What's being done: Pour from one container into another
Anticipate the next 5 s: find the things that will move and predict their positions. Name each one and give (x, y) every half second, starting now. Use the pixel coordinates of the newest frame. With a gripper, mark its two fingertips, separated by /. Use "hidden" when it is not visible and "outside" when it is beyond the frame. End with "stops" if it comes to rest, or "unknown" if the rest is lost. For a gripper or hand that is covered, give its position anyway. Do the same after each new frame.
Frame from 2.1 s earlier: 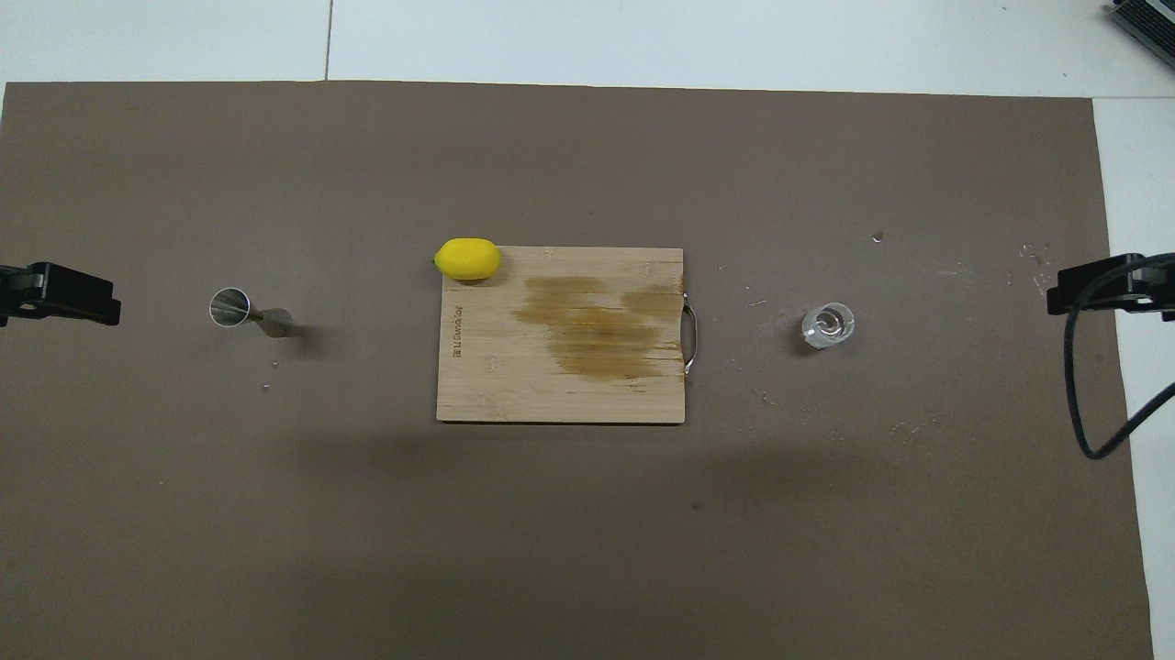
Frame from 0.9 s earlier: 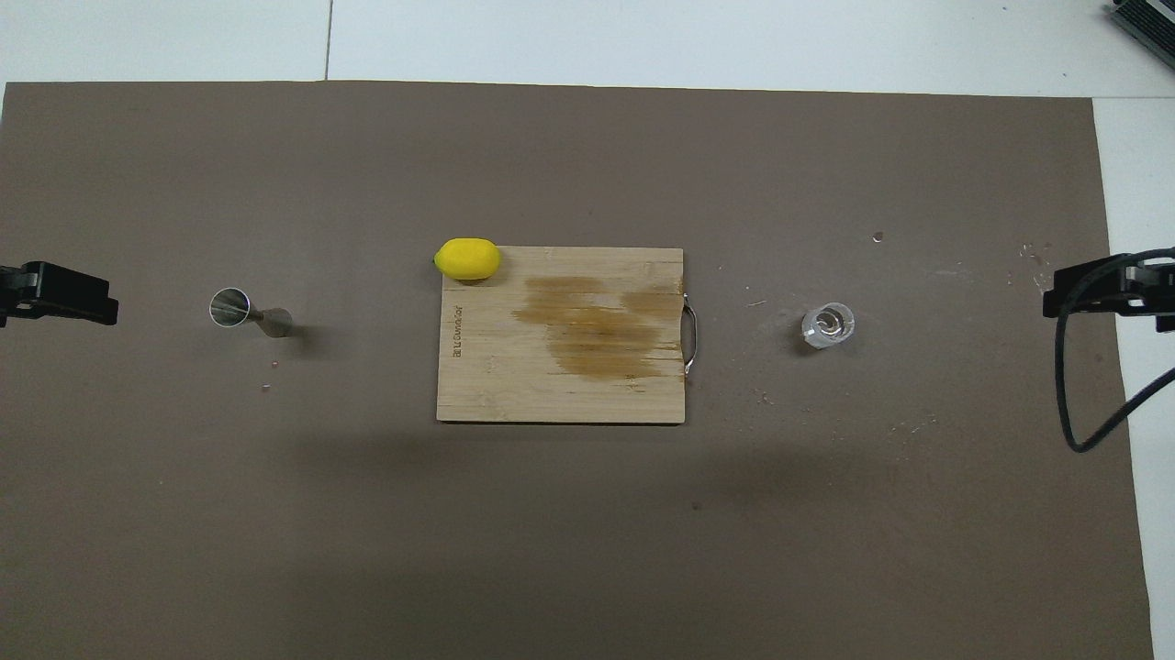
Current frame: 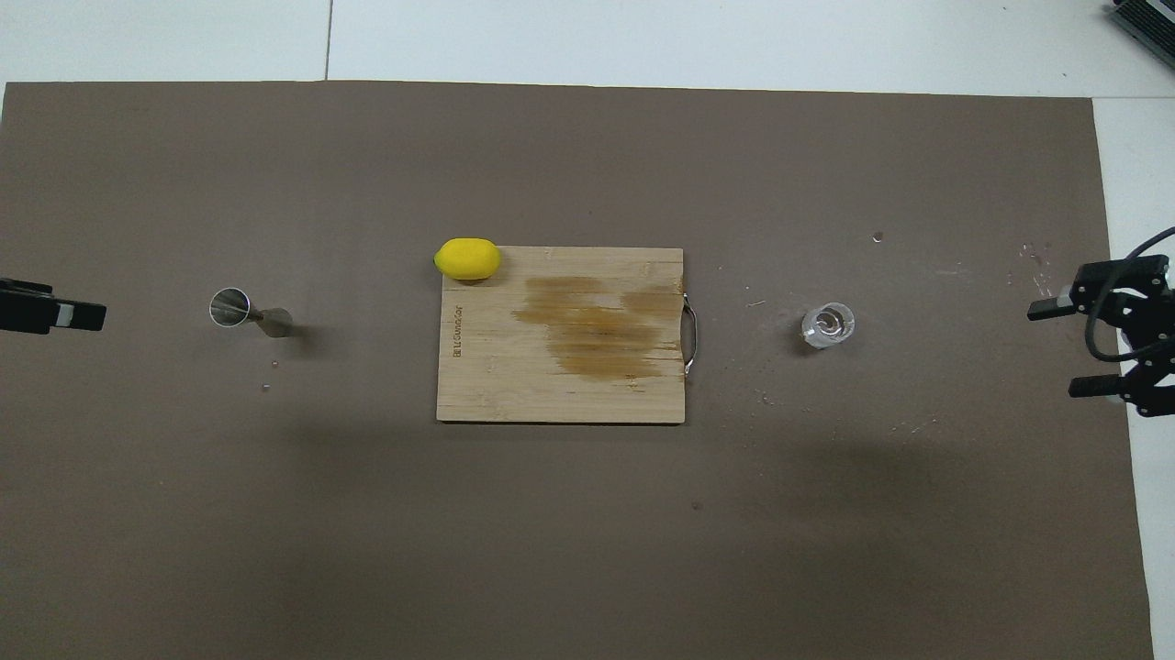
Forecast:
robot's left gripper: (94, 314)/(44, 293) (119, 305)/(100, 269) (147, 309)/(143, 257) (148, 327)/(153, 266) (165, 349)/(168, 279) (199, 353)/(200, 284) (207, 351)/(202, 280) (221, 353)/(211, 286) (240, 359)/(229, 293) (245, 351)/(232, 285) (254, 343)/(241, 277)
robot's right gripper: (1070, 384)/(1031, 313) (985, 360)/(965, 283) (962, 347)/(956, 267) (907, 369)/(900, 299) (877, 380)/(867, 318) (867, 365)/(857, 301) (845, 355)/(838, 291) (841, 360)/(835, 298) (833, 357)/(828, 296) (827, 357)/(821, 296) (824, 360)/(818, 299)

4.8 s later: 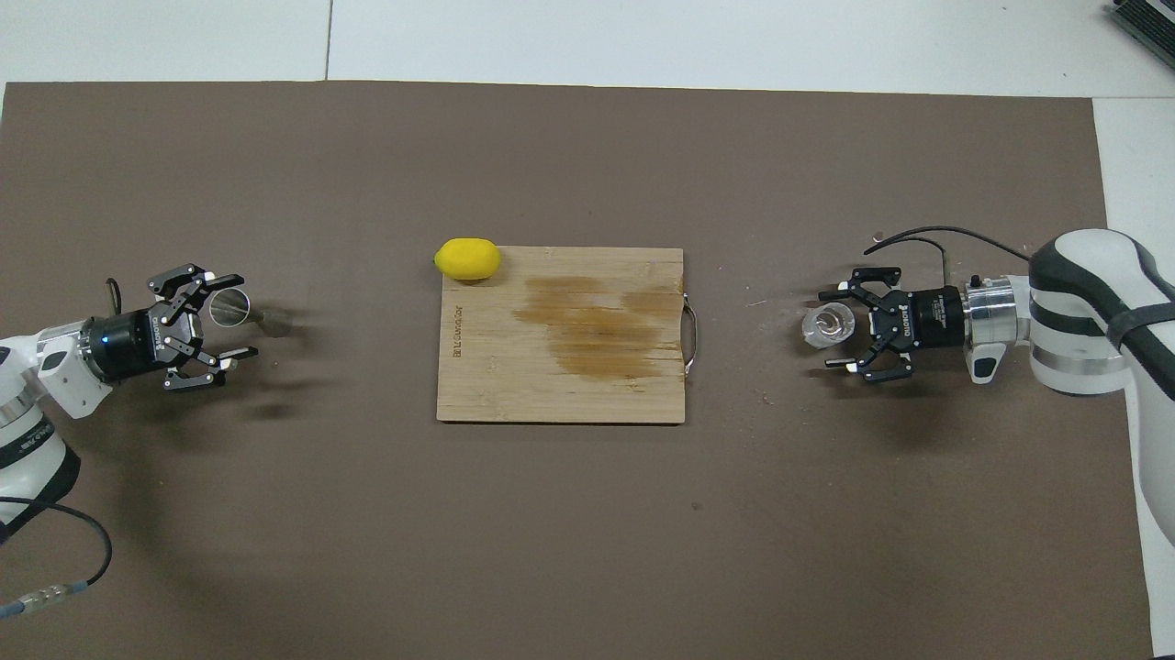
metal jigger: (248, 313) (248, 313) (248, 314) (248, 315) (254, 313) (296, 310) (369, 310) (461, 313) (522, 313) (552, 315) (563, 319)
clear shot glass: (828, 326) (828, 326) (828, 326) (828, 328) (829, 327) (833, 322) (854, 308) (882, 293) (876, 290) (852, 289) (840, 288)
robot's left gripper: (250, 345)/(238, 279) (260, 342)/(248, 275) (268, 339)/(255, 273) (273, 331)/(262, 277) (282, 304)/(281, 299) (337, 306)/(337, 301) (410, 309)/(410, 304) (508, 313)/(508, 307) (591, 307)/(590, 302) (596, 304)/(596, 299) (607, 306)/(606, 301)
robot's right gripper: (825, 358)/(819, 297) (824, 360)/(818, 299) (824, 360)/(818, 299) (814, 347)/(811, 313) (814, 346)/(811, 312) (817, 341)/(814, 307) (836, 328)/(833, 292) (865, 310)/(864, 271) (857, 312)/(856, 272) (835, 309)/(834, 268) (820, 310)/(819, 270)

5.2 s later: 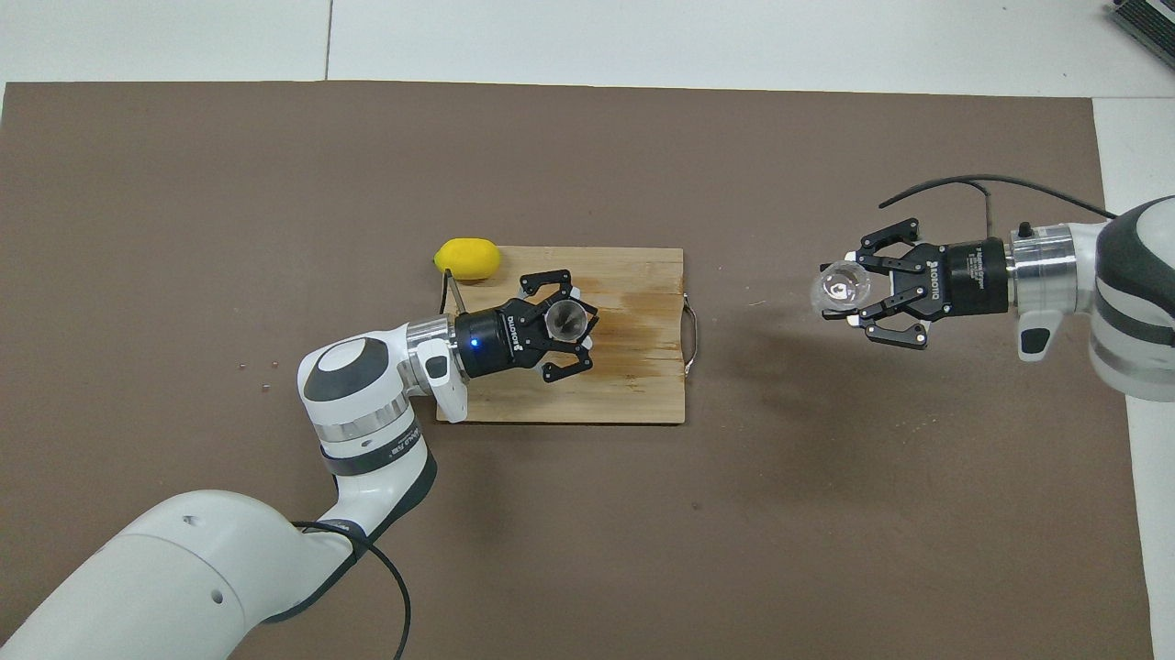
metal jigger: (567, 321) (575, 326) (580, 324) (588, 323) (598, 325) stops
clear shot glass: (841, 288) (835, 295) (816, 294) (811, 293) (811, 293) (810, 294) (806, 295) (789, 297) (776, 293) (736, 284) (723, 286)
robot's left gripper: (610, 309)/(609, 304) (618, 317)/(617, 312) (621, 314)/(620, 309) (628, 308)/(626, 303) (645, 312)/(643, 308) (650, 317)/(648, 313) (649, 323)/(643, 303) (647, 335)/(631, 288) (633, 340)/(610, 274) (627, 337)/(604, 271) (636, 356)/(614, 290)
robot's right gripper: (822, 311)/(820, 271) (819, 317)/(817, 278) (794, 319)/(792, 280) (795, 317)/(793, 278) (795, 317)/(793, 278) (795, 317)/(793, 278) (790, 318)/(787, 279) (773, 320)/(770, 280) (761, 317)/(759, 277) (722, 310)/(721, 270) (711, 311)/(710, 271)

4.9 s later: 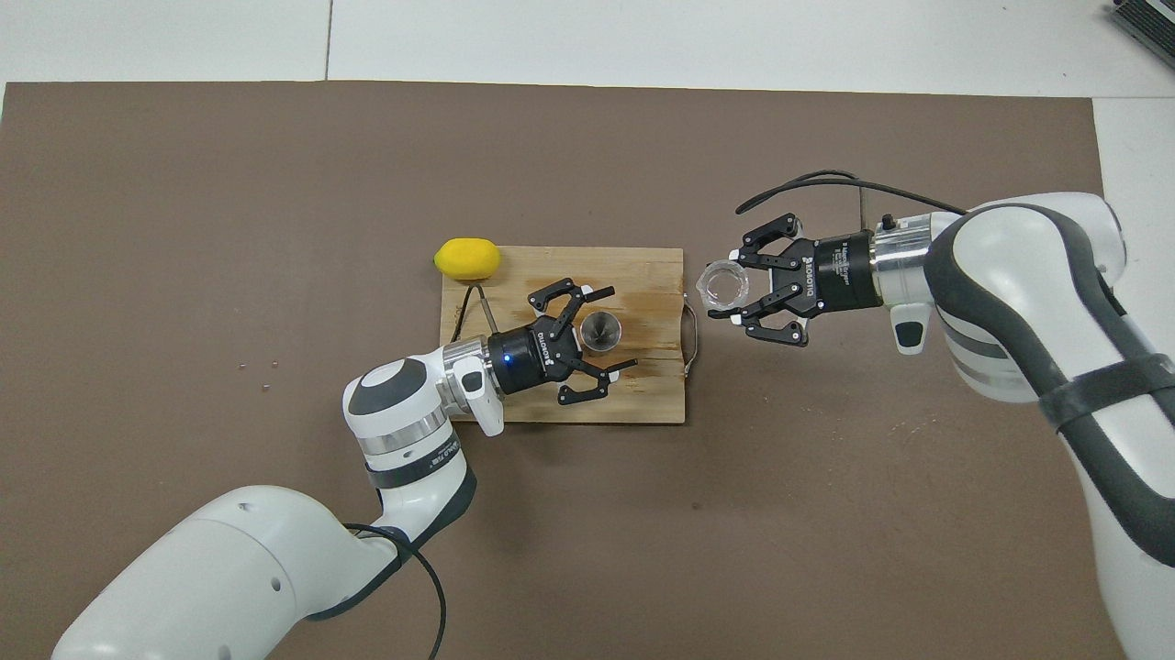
clear shot glass: (723, 286) (723, 286) (723, 286) (704, 283) (665, 281) (643, 295) (640, 306) (642, 315) stops
robot's left gripper: (636, 354)/(614, 288) (626, 362)/(605, 295) (598, 367)/(578, 300) (522, 369)/(503, 300) (362, 400)/(354, 326) (219, 421)/(223, 342) (84, 420)/(101, 334) (16, 385)/(31, 297) (25, 344)/outside outside outside
robot's right gripper: (711, 311)/(709, 271) (711, 311)/(710, 271) (711, 311)/(710, 270) (695, 309)/(694, 268) (655, 302)/(657, 261) (636, 315)/(637, 274) (635, 326)/(633, 285) (636, 340)/(633, 300) (639, 342)/(637, 301) (629, 343)/(627, 302) (637, 339)/(636, 298)

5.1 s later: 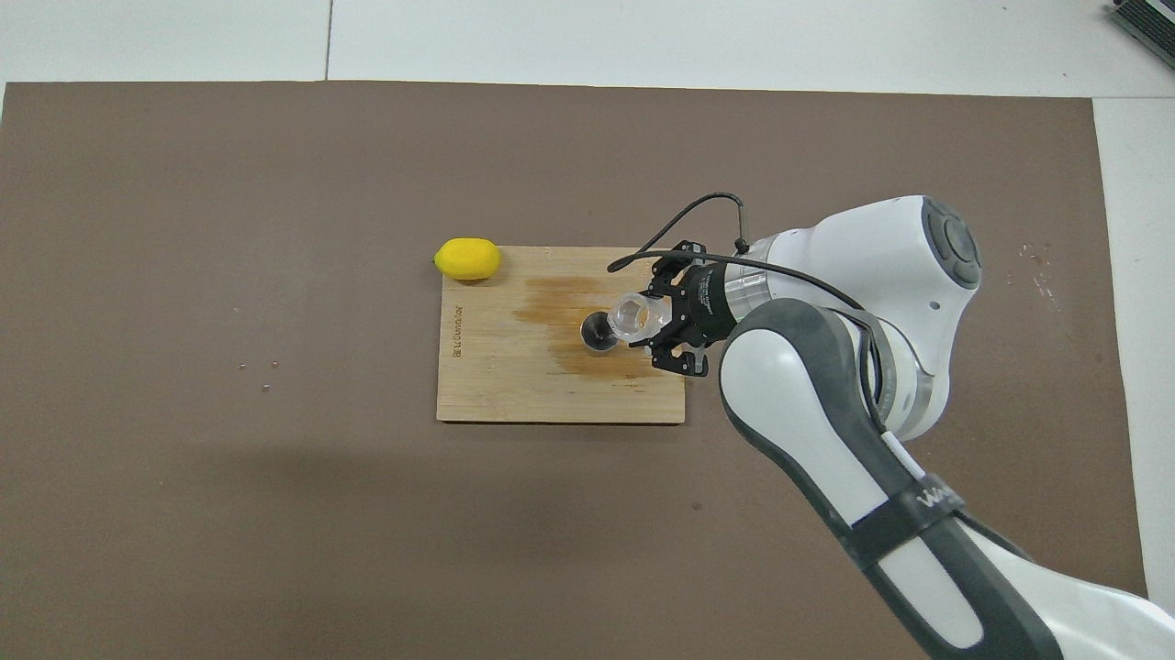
robot's left gripper: outside outside (30, 309)/outside (58, 318)/outside (67, 311)/outside (55, 302)/outside (45, 292)/outside (52, 292)/outside (59, 293)/outside stops

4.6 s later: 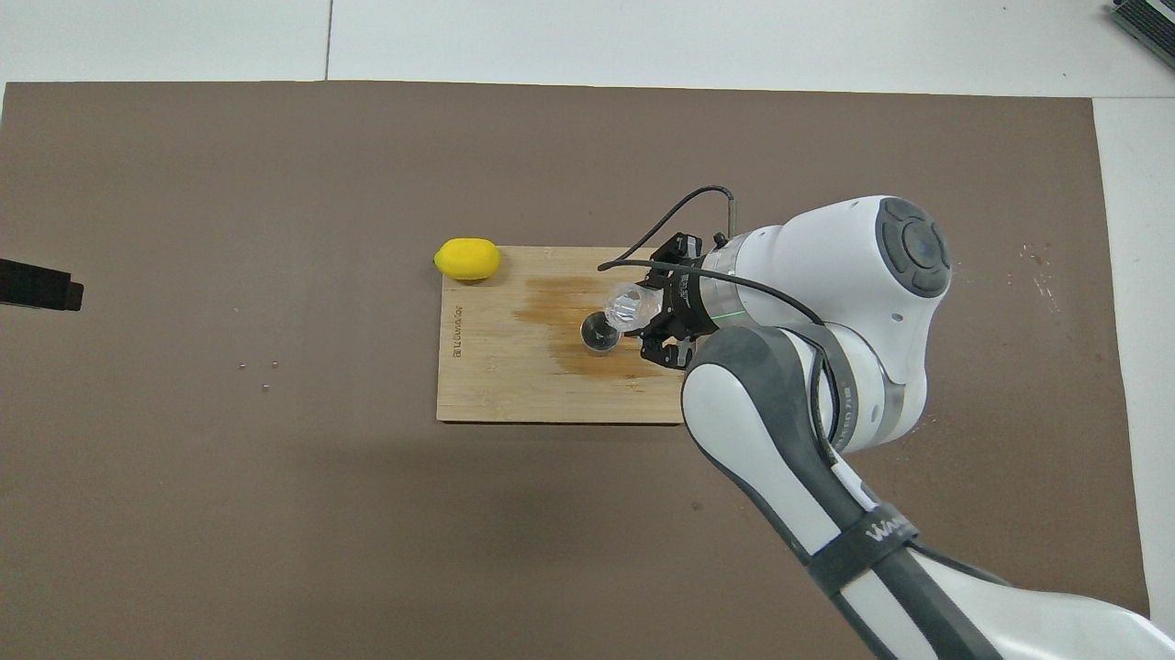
clear shot glass: (632, 306) (632, 293) (707, 266) (793, 270) (793, 288) (789, 303) (784, 314) (797, 316) (823, 322) (831, 330) (836, 332)
robot's right gripper: (633, 330)/(637, 290) (628, 318)/(632, 276) (696, 291)/(700, 249) (773, 293)/(778, 252) (775, 305)/(781, 268) (767, 323)/(770, 287) (768, 331)/(770, 296) (775, 332)/(777, 297) (806, 337)/(809, 302) (815, 345)/(818, 311) (817, 345)/(820, 311)

